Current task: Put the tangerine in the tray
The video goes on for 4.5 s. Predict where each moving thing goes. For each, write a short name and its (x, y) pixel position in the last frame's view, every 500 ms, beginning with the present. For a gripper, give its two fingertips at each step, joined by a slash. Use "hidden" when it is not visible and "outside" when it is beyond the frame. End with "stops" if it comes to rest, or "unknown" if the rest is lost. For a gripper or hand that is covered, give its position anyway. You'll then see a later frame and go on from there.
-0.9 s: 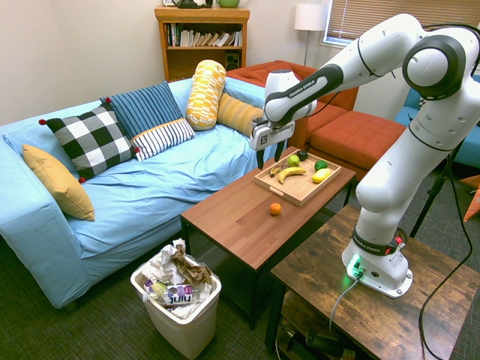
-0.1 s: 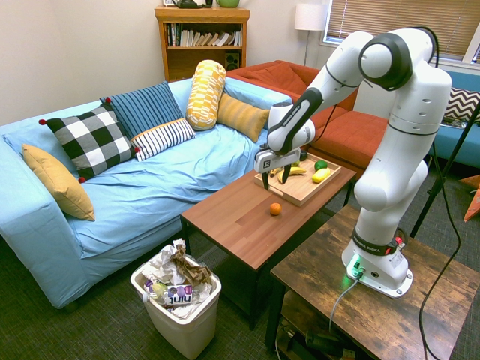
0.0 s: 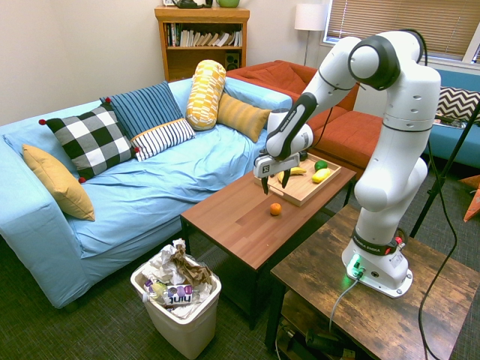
orange tangerine: (275, 209) (275, 209) (275, 209) (275, 209) (275, 208) (279, 193) (299, 178) (306, 177) (303, 182) (301, 184)
robot gripper: (266, 194)/(283, 188) (266, 205)/(283, 199) (266, 214)/(283, 208) (267, 216)/(283, 210) (269, 212)/(279, 208) (273, 196)/(283, 193) (294, 181)/(304, 179) (301, 179)/(311, 178) (299, 184)/(308, 183) (297, 186)/(307, 184)

